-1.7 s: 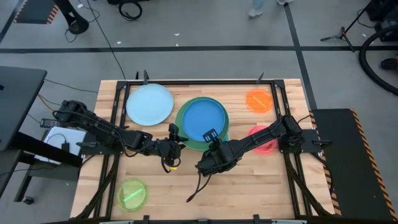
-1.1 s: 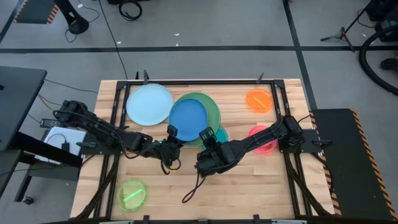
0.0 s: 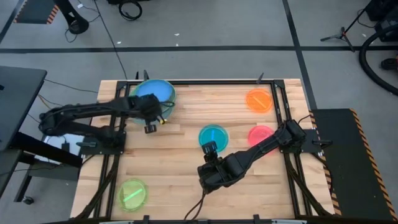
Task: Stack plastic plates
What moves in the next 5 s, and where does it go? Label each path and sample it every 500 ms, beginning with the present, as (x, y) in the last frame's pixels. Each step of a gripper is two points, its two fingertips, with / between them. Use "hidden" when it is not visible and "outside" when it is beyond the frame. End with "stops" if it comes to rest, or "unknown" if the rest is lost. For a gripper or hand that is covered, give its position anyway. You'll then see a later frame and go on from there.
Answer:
blue plate: (154, 94) (149, 95) (143, 91) (147, 95) stops
small translucent teal plate: (213, 138) (213, 138) (213, 138) (213, 138) (213, 138) (213, 138) (213, 138) (213, 137) (215, 133) (228, 134) (243, 136)
robot's left gripper: (157, 115)/(157, 116) (155, 115)/(156, 116) (156, 111)/(157, 112) (158, 117)/(158, 118) (156, 118)/(158, 122) (161, 134)/(162, 142) (157, 174)/(152, 183) (155, 174)/(150, 183) (155, 174)/(150, 183) (155, 173)/(151, 182) (153, 176)/(148, 186)
robot's right gripper: (206, 163)/(205, 158) (207, 162)/(205, 157) (207, 165)/(206, 160) (206, 167)/(205, 162) (204, 163)/(204, 157) (209, 159)/(209, 152) (207, 153)/(207, 147) (213, 153)/(214, 147) (218, 146)/(218, 146) (242, 142)/(242, 142) (256, 148)/(256, 148)

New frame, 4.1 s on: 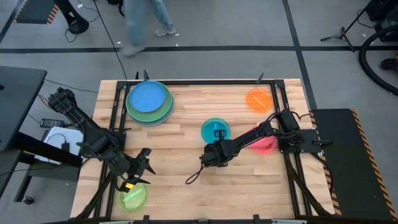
small translucent teal plate: (216, 132) (231, 134) (246, 136) (261, 138) (262, 135) (260, 117) (259, 104) (259, 101) (259, 99) (259, 100) (256, 101)
small translucent pink plate: (262, 139) (262, 139) (262, 139) (262, 139) (262, 136) (260, 118) (259, 105) (259, 101) (259, 99) (259, 100) (256, 101)
robot's left gripper: (155, 174)/(150, 183) (155, 172)/(151, 182) (153, 176)/(148, 185) (154, 174)/(150, 184) (154, 174)/(150, 184) (157, 169)/(154, 179) (158, 166)/(155, 176) (157, 167)/(154, 177) (157, 167)/(154, 177) (157, 167)/(154, 177) (156, 171)/(153, 180)
robot's right gripper: (218, 146)/(218, 145) (248, 145)/(248, 145) (256, 149)/(256, 149) (253, 155)/(257, 150) (257, 149)/(261, 146) (254, 137)/(254, 136) (251, 114)/(251, 113) (252, 110)/(252, 110) (250, 112)/(252, 109) (248, 110)/(251, 106) (252, 110)/(255, 108)

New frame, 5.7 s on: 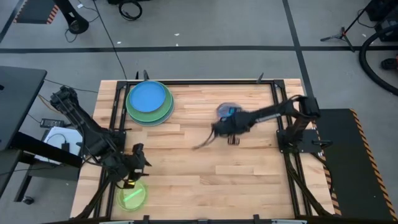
small translucent teal plate: (229, 114) (216, 138) (215, 137) (210, 137) (208, 138) stops
small translucent pink plate: (229, 114) (216, 138) (215, 137) (210, 137) (208, 138) stops
small translucent orange plate: (229, 115) (216, 138) (215, 137) (210, 137) (208, 138) stops
small translucent lime plate: (132, 195) (132, 195) (132, 195) (132, 195) (132, 195) (132, 194) (132, 194) (133, 196) (144, 192) (165, 174) (181, 159)
robot's left gripper: (151, 166)/(149, 175) (141, 200)/(137, 208) (129, 182)/(130, 190) (125, 176)/(127, 186) (124, 172)/(126, 181) (126, 173)/(128, 182) (128, 176)/(129, 185) (125, 181)/(126, 183) (136, 184)/(136, 184) (162, 152)/(162, 153) (179, 127)/(179, 127)
robot's right gripper: (233, 123)/(233, 123) (222, 149)/(222, 148) (220, 149)/(220, 149) (215, 151)/(215, 150) (213, 156)/(212, 150) (213, 156)/(211, 150) (213, 156)/(211, 150) (213, 148)/(212, 142) (212, 144)/(212, 137) (218, 160)/(218, 154) (226, 164)/(225, 158)

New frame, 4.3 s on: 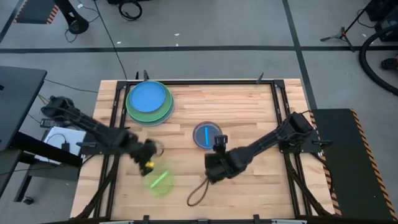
small translucent teal plate: (207, 135) (207, 135) (207, 135) (207, 135) (207, 135) (207, 135) (207, 135) (207, 136) (205, 139) (191, 124) (162, 95)
small translucent pink plate: (207, 135) (207, 135) (207, 135) (207, 135) (207, 135) (207, 135) (207, 135) (207, 136) (205, 139) (191, 124) (162, 95)
small translucent orange plate: (207, 135) (207, 135) (207, 135) (207, 135) (207, 135) (207, 135) (207, 135) (207, 136) (205, 139) (191, 124) (162, 95)
small translucent lime plate: (159, 180) (175, 165) (191, 150) (208, 136) (208, 135) (208, 135) (208, 135) (208, 136) (205, 138) (191, 124) (162, 94)
robot's left gripper: (149, 168)/(149, 168) (169, 134)/(169, 134) (191, 123)/(191, 123) (196, 129)/(197, 130) (191, 124)/(195, 129) (191, 123)/(197, 126) (192, 126)/(199, 130) (194, 129)/(199, 132) (197, 133)/(197, 134) (180, 118)/(181, 118) (152, 87)/(152, 87)
robot's right gripper: (213, 154)/(213, 148) (224, 163)/(224, 157) (229, 169)/(228, 163) (230, 172)/(229, 166) (228, 165)/(228, 159) (227, 165)/(227, 159) (228, 166)/(228, 160) (229, 169)/(230, 163) (230, 169)/(230, 163) (232, 173)/(233, 167) (234, 175)/(234, 169)

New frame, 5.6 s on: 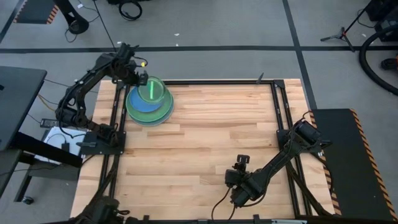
robot's left gripper: (139, 86)/(139, 86) (137, 87)/(137, 87) (134, 89)/(135, 89) (133, 89)/(135, 89) (131, 89)/(136, 91) (148, 86)/(153, 89) (171, 108)/(174, 113) (181, 136)/(181, 142) (175, 150)/(174, 157) (180, 122)/(180, 128) (167, 114)/(167, 120)
robot's right gripper: (232, 174)/(233, 167) (233, 175)/(234, 168) (235, 179)/(236, 173) (234, 179)/(236, 172) (236, 179)/(236, 173) (230, 171)/(230, 165) (207, 169)/(206, 163) (204, 159)/(203, 152) (200, 126)/(201, 119) (218, 116)/(219, 109) (234, 112)/(236, 106)

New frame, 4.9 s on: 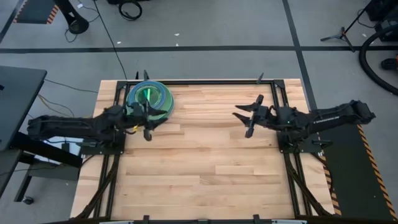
robot's left gripper: (168, 112)/(168, 118) (164, 125)/(163, 132) (153, 124)/(152, 130) (154, 128)/(152, 134) (153, 127)/(152, 134) (156, 128)/(155, 134) (157, 130)/(156, 136) (156, 141)/(156, 141) stops
robot's right gripper: (233, 113)/(235, 106) (237, 115)/(239, 109) (245, 116)/(245, 115) (246, 121)/(246, 121) (249, 120)/(249, 120) (249, 123)/(249, 123) (249, 122)/(249, 122) (248, 129)/(248, 128) stops

